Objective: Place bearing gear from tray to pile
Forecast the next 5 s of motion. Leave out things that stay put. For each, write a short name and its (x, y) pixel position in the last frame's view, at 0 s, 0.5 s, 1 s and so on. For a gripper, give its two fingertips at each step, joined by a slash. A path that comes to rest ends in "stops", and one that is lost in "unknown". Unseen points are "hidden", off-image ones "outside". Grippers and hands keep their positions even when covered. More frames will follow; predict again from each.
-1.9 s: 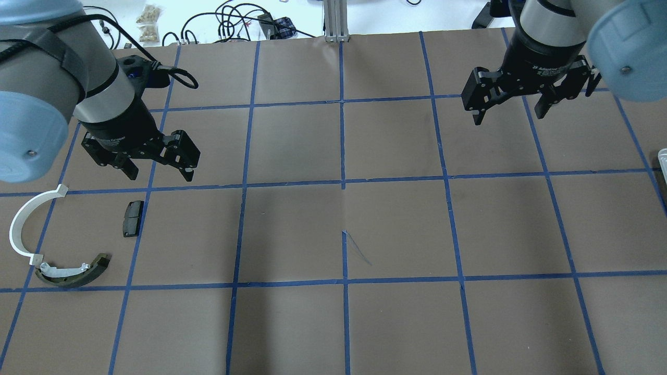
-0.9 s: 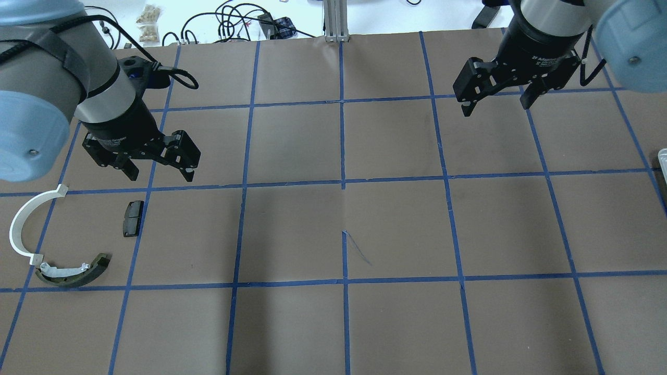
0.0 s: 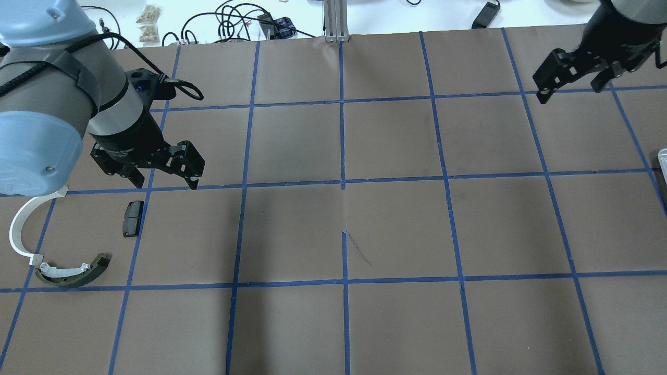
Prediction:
small black bearing gear: hidden hidden hidden hidden hidden hidden hidden hidden hidden (411, 189) (370, 203)
robot's right gripper: (542, 98)/(593, 88) (631, 112)/outside outside outside outside outside outside outside (593, 158)/(602, 155) (455, 170)/(465, 169) (360, 204)/(371, 205)

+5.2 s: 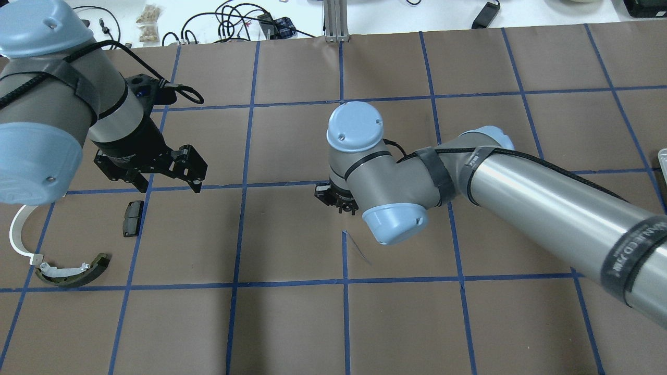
small black bearing gear: (346, 211) (329, 221) (327, 222) (327, 222) (327, 222) (327, 222) (327, 222) (327, 222) (327, 222) (296, 205) (260, 186)
robot's left gripper: (151, 188)/(200, 188) (153, 188)/(201, 188) (166, 192)/(214, 190) (228, 197)/(273, 201) (274, 207)/(314, 215) (297, 213)/(335, 219) (308, 218)/(343, 224) (314, 224)/(340, 229) (321, 226)/(335, 228) (323, 214)/(333, 216) (278, 188)/(287, 189)
robot's right gripper: (342, 210)/(353, 211) (324, 213)/(343, 217) (380, 169)/(420, 167) (493, 148)/(527, 129) (622, 165)/(643, 135) outside outside outside outside outside outside

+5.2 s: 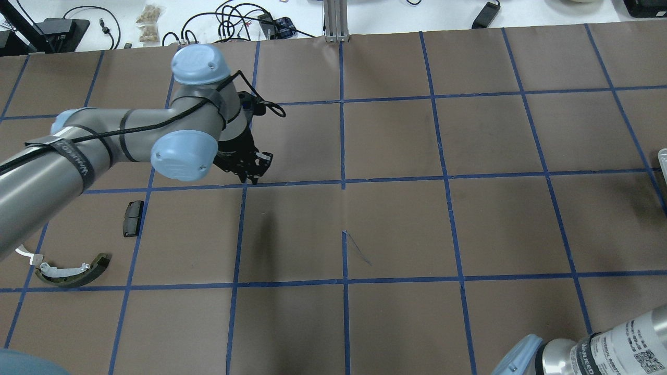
small black bearing gear: (249, 180) (171, 183) (110, 209) (84, 227) (87, 228) (92, 228) (96, 227) (96, 227) (96, 227) hidden hidden
small black bearing gear: hidden hidden hidden (513, 174) (404, 186) (348, 209) (313, 226) stops
robot's left gripper: (252, 181)/(261, 182) (175, 179)/(184, 180) (106, 211)/(115, 212) (85, 227)/(93, 227) (88, 227)/(97, 227) (91, 226)/(100, 227) (82, 216)/(114, 219) (123, 191)/(156, 197) (192, 184)/(227, 192) (262, 198)/(298, 207) (290, 214)/(323, 224)
robot's right gripper: outside outside (621, 189)/(625, 182) (507, 167)/(514, 161) (398, 183)/(407, 180) (325, 218)/(335, 217) (309, 208)/(335, 209) (350, 146)/(393, 150) (434, 115)/(486, 116) (456, 114)/(513, 111) (463, 111)/(517, 103)

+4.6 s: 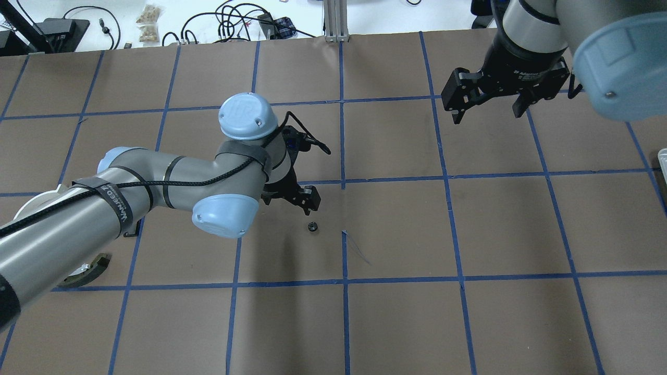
small black bearing gear: (313, 226) (313, 226) (313, 226) (311, 227) (310, 226) (286, 206) (217, 183) (129, 192) (92, 207) (80, 219) (74, 225)
robot's left gripper: (272, 202)/(308, 211) (291, 216)/(324, 226) (297, 222)/(323, 231) (303, 225)/(320, 231) (308, 227)/(316, 230) (298, 209)/(307, 212) (220, 180)/(229, 180) (126, 188)/(135, 187) (88, 208)/(97, 207) (82, 218)/(90, 217) (75, 225)/(84, 224)

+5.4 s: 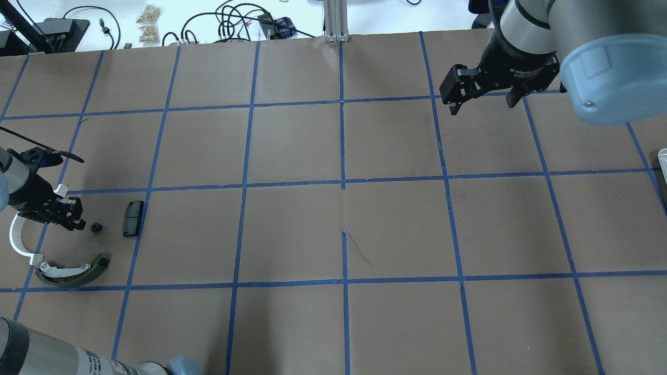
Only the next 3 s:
robot's left gripper: (78, 226)/(86, 225) (79, 226)/(88, 225) (66, 213)/(99, 210) (108, 181)/(145, 179) (144, 165)/(187, 164) (162, 173)/(209, 179) (155, 178)/(204, 185)

